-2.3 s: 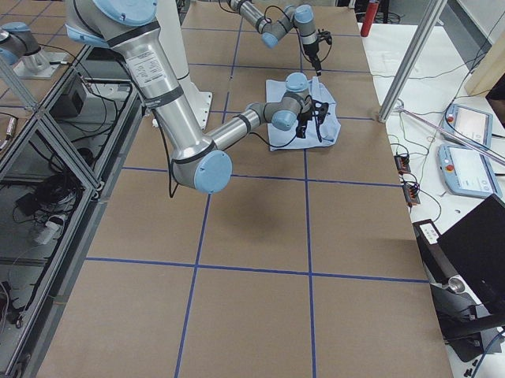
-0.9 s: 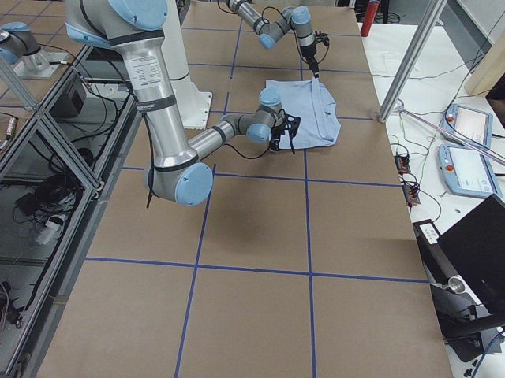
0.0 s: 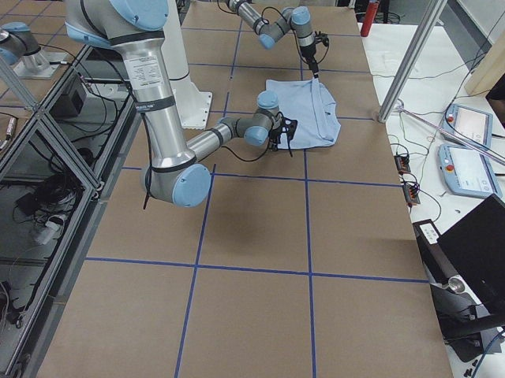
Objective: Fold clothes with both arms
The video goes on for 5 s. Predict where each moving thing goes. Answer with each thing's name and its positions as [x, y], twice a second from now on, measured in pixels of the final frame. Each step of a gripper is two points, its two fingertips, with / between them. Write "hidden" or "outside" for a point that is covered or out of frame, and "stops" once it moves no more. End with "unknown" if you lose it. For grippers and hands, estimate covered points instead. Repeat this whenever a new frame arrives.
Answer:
light blue shirt: [303, 114] [294, 121] [285, 128] [263, 133] [241, 139] [234, 140] stops
robot's left gripper: [312, 70]/[316, 78] [312, 70]/[316, 78] [311, 71]/[316, 79] [311, 71]/[315, 79] [309, 72]/[313, 80] [297, 76]/[299, 83] [264, 83]/[269, 90] [250, 90]/[257, 97] [246, 94]/[253, 102] stops
robot's right gripper: [279, 142]/[276, 151] [274, 147]/[273, 147] [247, 150]/[246, 150] [197, 149]/[197, 149] [178, 142]/[177, 149] [207, 126]/[202, 143] [241, 111]/[235, 130] [256, 102]/[251, 121] stops

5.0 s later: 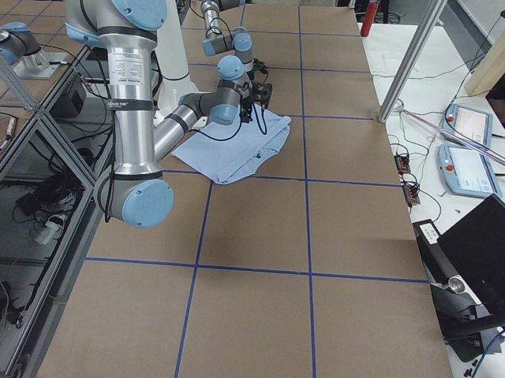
light blue shirt: [234, 140] [236, 139] [238, 138] [246, 134] [262, 128] [277, 122] [286, 120] stops
robot's left gripper: [247, 98]/[252, 103] [250, 101]/[250, 101] [251, 100]/[252, 100] [267, 94]/[267, 95] [292, 90]/[292, 91] [312, 89]/[312, 89] [330, 94]/[330, 94] [335, 96]/[335, 96] [337, 95]/[338, 97] [336, 84]/[339, 91] [322, 71]/[323, 77]

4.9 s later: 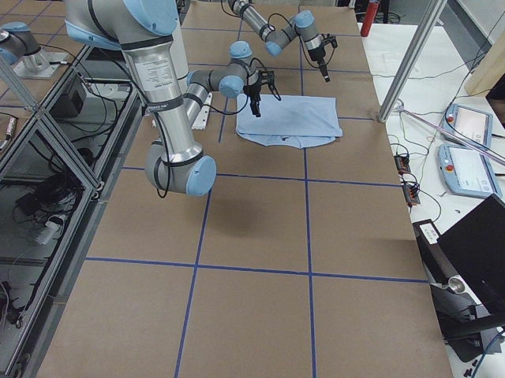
robot's left gripper: [326, 74]/[328, 81] [317, 67]/[318, 74] [315, 69]/[316, 76] [314, 71]/[315, 77] [313, 71]/[315, 78] [313, 71]/[314, 78] [312, 72]/[313, 79] [311, 74]/[312, 80] [311, 75]/[312, 82] [311, 75]/[312, 82] [306, 77]/[307, 83]
robot's right gripper: [259, 102]/[259, 117] [251, 110]/[256, 122] [247, 116]/[254, 124] [247, 120]/[253, 126] [246, 123]/[250, 126] [246, 125]/[248, 127] [248, 127]/[248, 127] [251, 132]/[251, 132] [247, 139]/[247, 139] [246, 140]/[246, 140] [256, 124]/[260, 133]

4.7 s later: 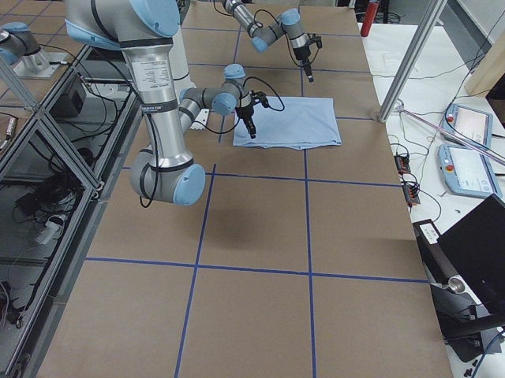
robot's left gripper: [311, 75]/[312, 82] [296, 79]/[297, 84] [264, 82]/[267, 87] [245, 84]/[249, 91] [236, 88]/[241, 96] [236, 92]/[240, 100] [235, 95]/[239, 102] [235, 97]/[239, 103] [237, 100]/[237, 102] [236, 98]/[236, 98] [235, 96]/[235, 96]
robot's right gripper: [251, 134]/[253, 138] [258, 120]/[263, 132] [257, 113]/[259, 128] [254, 111]/[255, 126] [254, 111]/[255, 126] [255, 111]/[255, 126] [255, 111]/[255, 126] [255, 111]/[255, 127] [255, 112]/[254, 127] [248, 111]/[243, 125] [241, 120]/[231, 132]

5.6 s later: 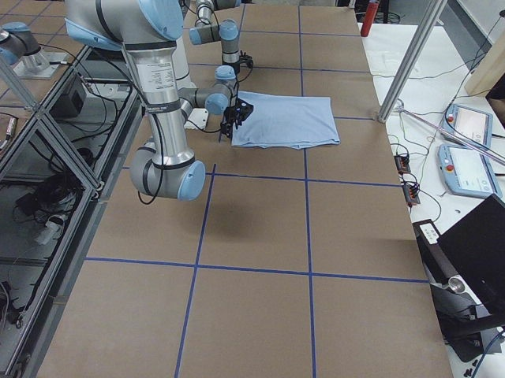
light blue shirt: [284, 121] [284, 121] [284, 121] [284, 121] [283, 121] [283, 121] [280, 119] [273, 116] [267, 113] [270, 113] [276, 113]
robot's left gripper: [235, 96]/[235, 96] [235, 96]/[235, 97] [235, 97]/[235, 97] [235, 97]/[235, 97] [235, 97]/[235, 97] [235, 96]/[235, 97] [233, 91]/[233, 91] [221, 79]/[221, 80] [222, 76]/[222, 76] [240, 74]/[240, 74] [261, 79]/[262, 80]
robot's right gripper: [239, 126]/[229, 137] [239, 128]/[229, 140] [239, 130]/[229, 141] [239, 131]/[229, 142] [235, 136]/[233, 139] [236, 131]/[235, 132] [236, 123]/[235, 124] [224, 113]/[224, 114] [221, 109]/[221, 110] [247, 112]/[246, 112] [273, 116]/[272, 117]

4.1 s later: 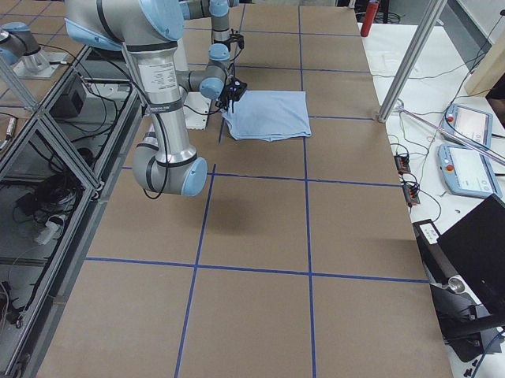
light blue shirt: [265, 113] [271, 113] [278, 113] [284, 113] stops
robot's left gripper: [225, 76]/[225, 77] [246, 74]/[246, 75] [269, 81]/[269, 81] [298, 84]/[299, 84] [310, 83]/[313, 88] [312, 72]/[315, 79] [312, 66]/[314, 73] [312, 66]/[314, 73] [311, 66]/[314, 73] [310, 60]/[312, 66] [319, 20]/[316, 27]
robot's right gripper: [227, 109]/[226, 110] [255, 113]/[254, 114] [278, 116]/[277, 117] [294, 118]/[293, 119] [314, 114]/[308, 122] [317, 107]/[309, 120] [300, 117]/[295, 129] [297, 125]/[293, 136] [308, 132]/[306, 143] [321, 135]/[319, 147] [334, 156]/[336, 172]

